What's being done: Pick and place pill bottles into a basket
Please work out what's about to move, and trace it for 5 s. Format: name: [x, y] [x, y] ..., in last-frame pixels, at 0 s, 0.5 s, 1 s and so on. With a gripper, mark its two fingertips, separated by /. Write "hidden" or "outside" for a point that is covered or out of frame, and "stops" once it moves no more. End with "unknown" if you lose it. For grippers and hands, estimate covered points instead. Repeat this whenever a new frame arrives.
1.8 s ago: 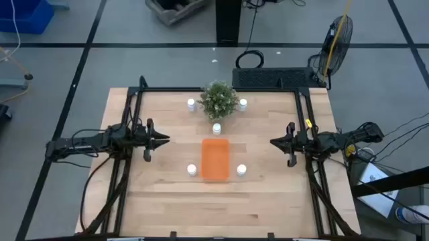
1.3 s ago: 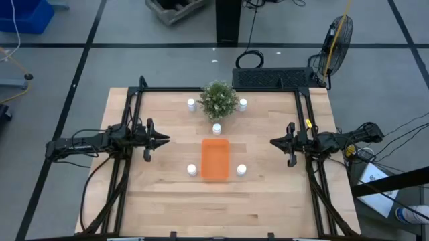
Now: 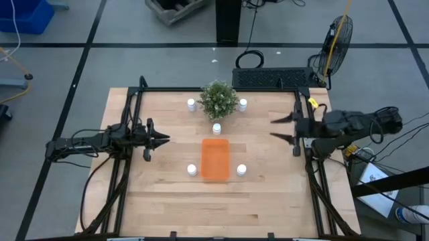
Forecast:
robot's right gripper: [269, 132]/[270, 122] [265, 101]/[271, 87] [253, 91]/[259, 78] [243, 99]/[247, 88] [239, 104]/[243, 94] [241, 102]/[245, 93] [242, 107]/[246, 98] [241, 108]/[245, 99] [241, 105]/[244, 96] [241, 104]/[244, 98] [248, 102]/[250, 98]

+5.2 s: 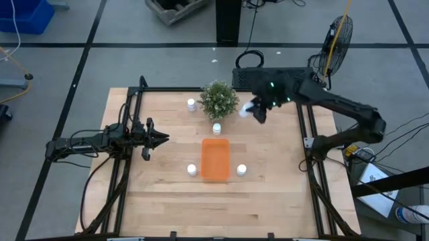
white pill bottle: [246, 110] [228, 134] [221, 142] [220, 146] stops
robot's right gripper: [246, 110]/[247, 106] [225, 139]/[225, 133] [220, 144]/[221, 139] [218, 147]/[218, 142] [221, 149]/[221, 144] [220, 150]/[221, 139] [222, 141]/[224, 130] [234, 130]/[237, 121] [231, 131]/[232, 122] [231, 134]/[230, 126] [227, 132]/[226, 124]

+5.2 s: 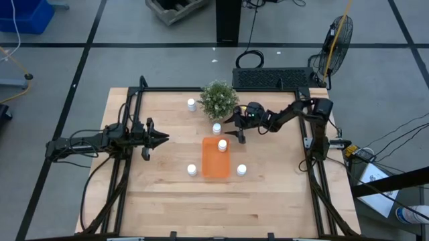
white pill bottle: [217, 129] [217, 129] [217, 129] [217, 129] [217, 129] [216, 129] [216, 130] [216, 128] [225, 125] [237, 123] [243, 126]
robot's right gripper: [224, 132]/[223, 123] [224, 134]/[223, 124] [222, 134]/[221, 124] [221, 134]/[221, 124] [218, 134]/[217, 124] [217, 134]/[217, 124] [217, 132]/[217, 127] [217, 130]/[217, 125] [225, 126]/[225, 121] [238, 126]/[238, 121] [243, 128]/[244, 123]

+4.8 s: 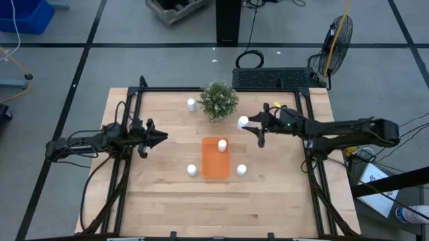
white pill bottle: [243, 123] [243, 129] [242, 132] [231, 126] [218, 123] [208, 127] [207, 130] [203, 137] [197, 143] stops
robot's left gripper: [168, 135]/[168, 138] [167, 130]/[167, 132] [163, 125]/[162, 128] [175, 116]/[175, 120] [192, 107]/[190, 118] [202, 108]/[200, 126] [202, 114]/[198, 131] [199, 121]/[195, 138] [194, 129]/[191, 145] [197, 138]/[193, 154] [199, 135]/[196, 151]
robot's right gripper: [242, 125]/[243, 120] [243, 132]/[244, 126] [243, 135]/[243, 130] [232, 129]/[232, 123] [219, 126]/[219, 119] [210, 130]/[209, 123] [210, 132]/[209, 125] [206, 140]/[204, 134] [199, 146]/[198, 140] stops

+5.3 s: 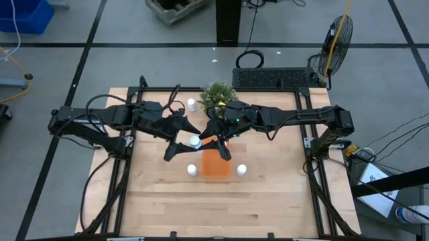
white pill bottle: [196, 144] [196, 145] [195, 146] [199, 146] [205, 145] [209, 144] stops
robot's left gripper: [201, 133]/[197, 150] [200, 135]/[197, 150] [199, 140]/[197, 148] [201, 138]/[200, 146] [212, 136]/[211, 144] [217, 137]/[217, 144] [214, 141]/[214, 148] [211, 141]/[211, 147] [212, 143]/[212, 150] [211, 134]/[213, 148] [186, 117]/[191, 128]
robot's right gripper: [198, 147]/[197, 141] [198, 147]/[197, 141] [199, 148]/[197, 141] [221, 137]/[220, 122] [231, 131]/[232, 117] stops

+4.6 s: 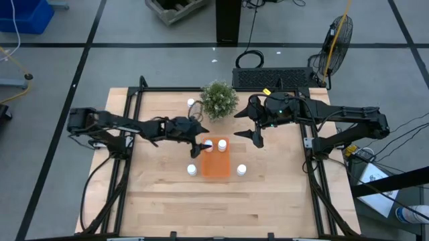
robot's left gripper: [209, 132]/[212, 146] [183, 116]/[189, 127] [176, 119]/[184, 128] [176, 110]/[184, 119] [178, 108]/[187, 117] [184, 110]/[191, 118] [186, 106]/[195, 113] [186, 102]/[196, 109] [189, 100]/[198, 107] [190, 102]/[196, 108] [194, 110]/[198, 114]

